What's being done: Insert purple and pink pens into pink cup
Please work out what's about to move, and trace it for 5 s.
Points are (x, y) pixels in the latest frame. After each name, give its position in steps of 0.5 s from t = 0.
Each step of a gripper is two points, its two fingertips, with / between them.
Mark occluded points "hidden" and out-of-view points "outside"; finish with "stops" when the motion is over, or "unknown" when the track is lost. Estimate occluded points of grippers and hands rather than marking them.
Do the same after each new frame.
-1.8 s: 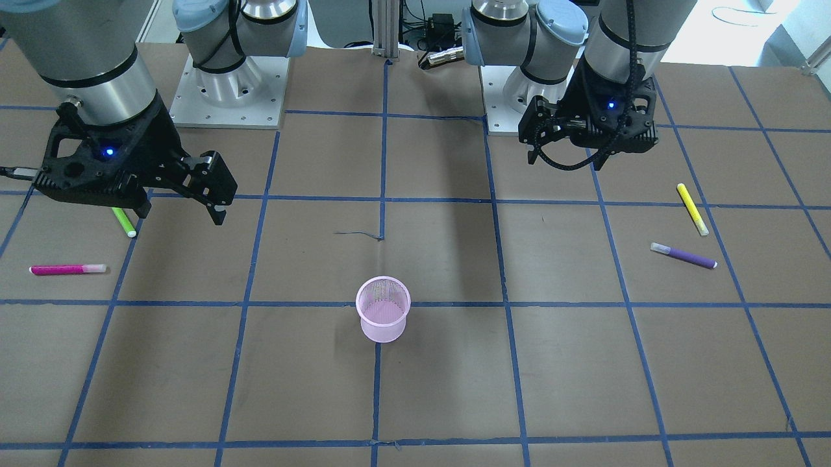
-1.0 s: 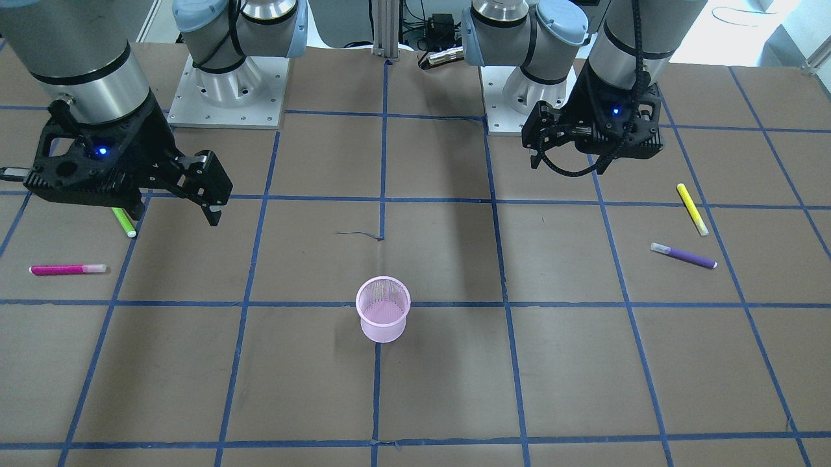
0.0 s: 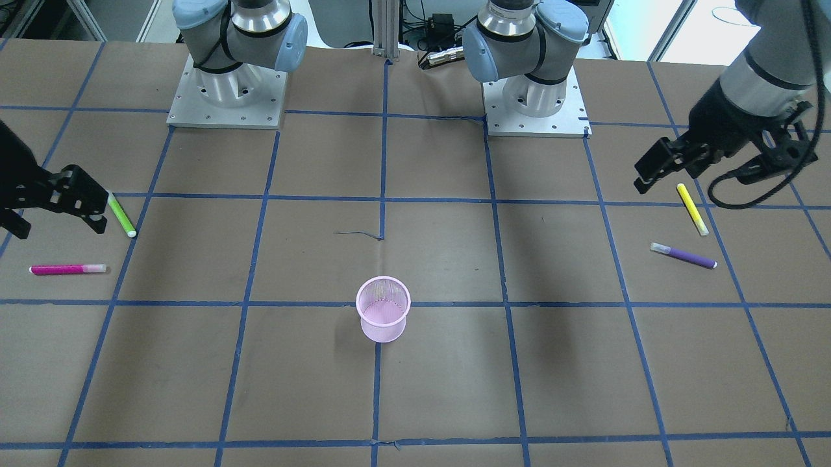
robot's left gripper: (710, 178)/(669, 196) (738, 189)/(719, 214) (729, 206)/(715, 231) (724, 230)/(711, 254) (719, 241)/(710, 269) (709, 248)/(703, 277) (706, 249)/(700, 277) (699, 256)/(695, 273) (697, 259)/(695, 265) (692, 261)/(689, 267) (689, 252)/(683, 256)
robot's right gripper: (81, 228)/(12, 236) (18, 219)/outside (4, 233)/outside (27, 248)/outside (47, 256)/(30, 300) (64, 250)/(56, 289) (67, 252)/(60, 284) (55, 267)/(50, 286) (51, 274)/(49, 282) (40, 273)/(37, 281) (35, 271)/(31, 280)

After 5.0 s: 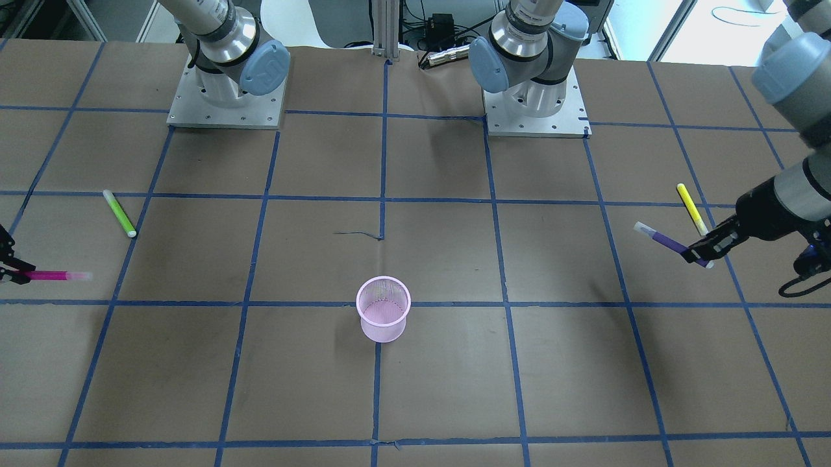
pink pen: (55, 275) (148, 273) (241, 271) (320, 273) (353, 284) (363, 295) (371, 304) stops
purple pen: (674, 245) (639, 243) (603, 241) (574, 241) (567, 244) (565, 244) (563, 244) (559, 245) (535, 250) (495, 260) (453, 277)
robot's left gripper: (690, 252)/(684, 257) (643, 241)/(635, 245) (613, 243)/(604, 247) (593, 249)/(584, 254) (585, 250)/(576, 255) (582, 251)/(574, 256) (582, 251)/(573, 256) (581, 250)/(572, 255) (549, 253)/(542, 259) (505, 267)/(496, 273) (454, 277)/(446, 283)
robot's right gripper: (33, 271)/(29, 281) (104, 260)/(99, 270) (215, 254)/(210, 264) (295, 252)/(290, 261) (330, 264)/(326, 272) (350, 284)/(347, 292) (360, 292)/(357, 302) (360, 278)/(346, 314) (292, 263)/(254, 305) (251, 210)/(190, 241) (251, 192)/(179, 199)

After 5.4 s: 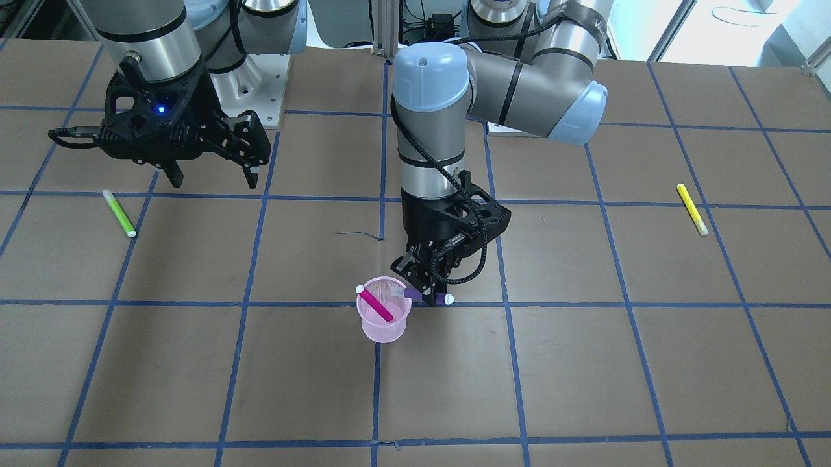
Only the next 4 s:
purple pen: (421, 294) (412, 296) (404, 298) (396, 303) (390, 311) stops
robot's left gripper: (439, 297)/(432, 303) (428, 305)/(420, 311) (417, 302)/(409, 307) (417, 299)/(409, 305) (416, 296)/(407, 302) (422, 282)/(387, 304) (430, 279)/(380, 295) (496, 274)/(444, 276) (579, 230)/(522, 227)

